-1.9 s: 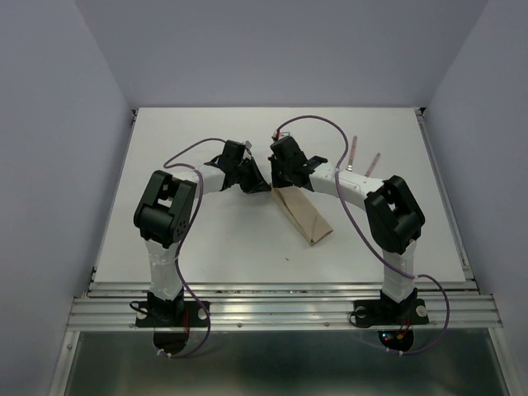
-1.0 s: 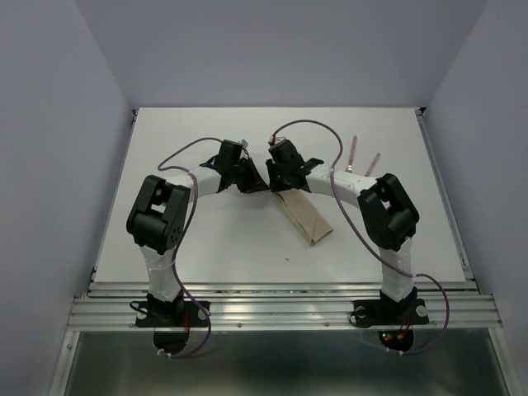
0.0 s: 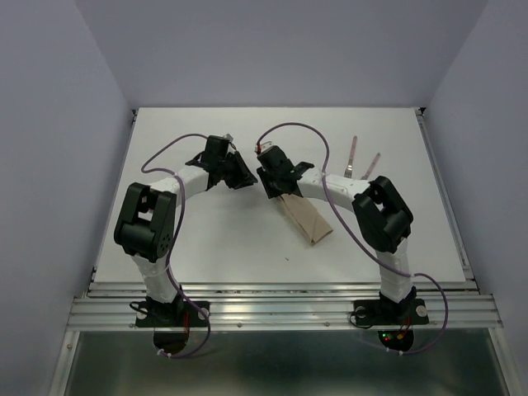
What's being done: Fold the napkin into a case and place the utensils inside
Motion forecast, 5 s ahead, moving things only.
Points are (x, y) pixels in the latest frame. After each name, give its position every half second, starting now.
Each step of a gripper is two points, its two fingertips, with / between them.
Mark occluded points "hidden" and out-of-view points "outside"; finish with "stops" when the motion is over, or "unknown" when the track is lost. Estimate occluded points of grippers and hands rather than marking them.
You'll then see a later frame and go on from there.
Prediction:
beige folded napkin: (302, 215) (302, 215) (302, 215) (304, 216) (308, 217) (312, 220) (315, 221) stops
robot's left gripper: (253, 183)/(257, 180) (254, 184)/(257, 182) (254, 184)/(258, 182) (255, 191)/(259, 189) (268, 197)/(272, 196) (276, 199)/(278, 198) (287, 189)/(289, 189) (289, 192)/(290, 191) (285, 195)/(288, 195) (288, 207)/(292, 208) (286, 198)/(294, 199)
robot's right gripper: (271, 190)/(277, 187) (272, 191)/(280, 187) (276, 191)/(276, 191) (277, 191)/(277, 191) (284, 194)/(284, 194) (288, 194)/(288, 194) (291, 195)/(291, 195) (300, 195)/(300, 195) (305, 197)/(305, 197) stops

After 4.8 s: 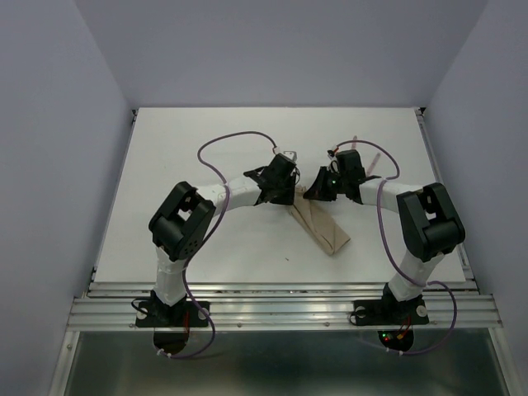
robot's right gripper: (304, 196)/(304, 196) (304, 196)/(304, 196) (304, 196)/(304, 196) (303, 196)/(303, 196) (304, 193)/(304, 193) (304, 193)/(304, 193) (303, 196)/(303, 196) (300, 198)/(300, 198) (291, 204)/(291, 204) (288, 204)/(291, 204) (285, 198)/(291, 198)

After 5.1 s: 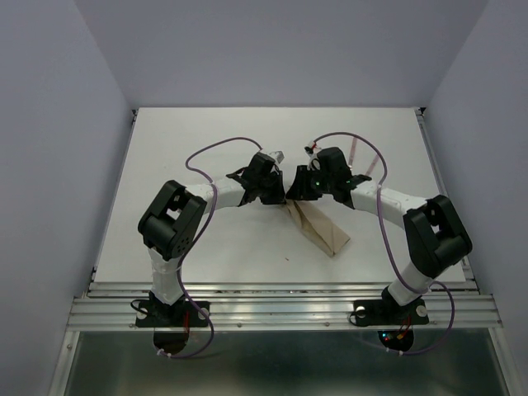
robot's right gripper: (285, 196)/(290, 196) (285, 199)/(289, 199) (294, 199)/(294, 199) (300, 189)/(300, 189) (291, 199)/(299, 199) (298, 193)/(303, 193) (294, 192)/(296, 192) (288, 193)/(292, 193) stops

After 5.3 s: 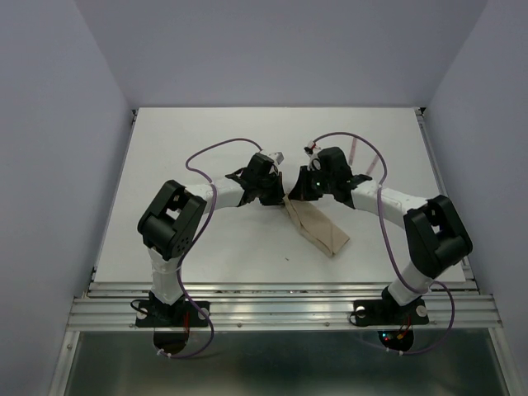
robot's right gripper: (288, 197)/(288, 197) (287, 199)/(290, 199) (286, 198)/(293, 196) (285, 205)/(289, 204) (291, 201)/(291, 201) (296, 195)/(296, 195) (289, 204)/(289, 204) (286, 205)/(286, 205) (287, 204)/(287, 204) (297, 207)/(297, 207) (297, 207)/(297, 207)

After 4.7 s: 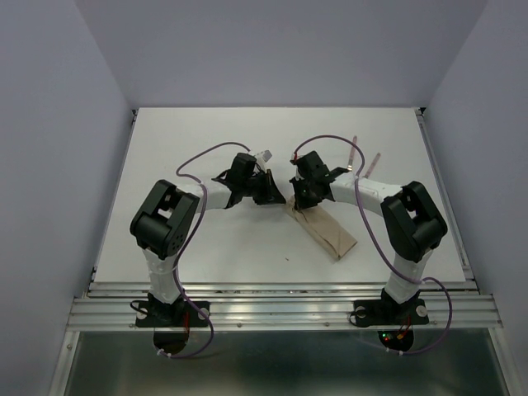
robot's left gripper: (285, 201)/(285, 201) (289, 210)/(292, 209) (289, 204)/(294, 203) (290, 208)/(295, 208) (290, 209)/(294, 209) (291, 210)/(291, 210) (297, 206)/(297, 206) (300, 205)/(300, 205) (299, 206)/(299, 206) (296, 208)/(296, 208) (292, 208)/(300, 208)
robot's right gripper: (298, 207)/(298, 207) (297, 207)/(297, 207) (297, 207)/(297, 207) (297, 207)/(297, 207) (297, 207)/(297, 207) (297, 207)/(297, 207) (302, 203)/(302, 203) (307, 202)/(307, 202) stops

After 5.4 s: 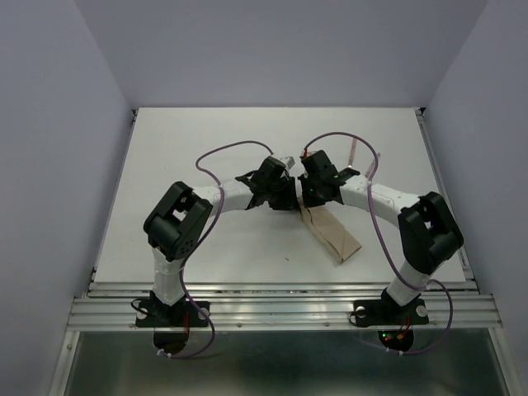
robot's right gripper: (307, 203)/(307, 203) (307, 203)/(307, 203) (307, 203)/(307, 203) (307, 203)/(307, 203) (307, 204)/(307, 204) (313, 200)/(313, 200) (308, 209)/(308, 209) (299, 214)/(299, 214) (298, 210)/(298, 210) (298, 207)/(301, 207) (299, 202)/(301, 202)

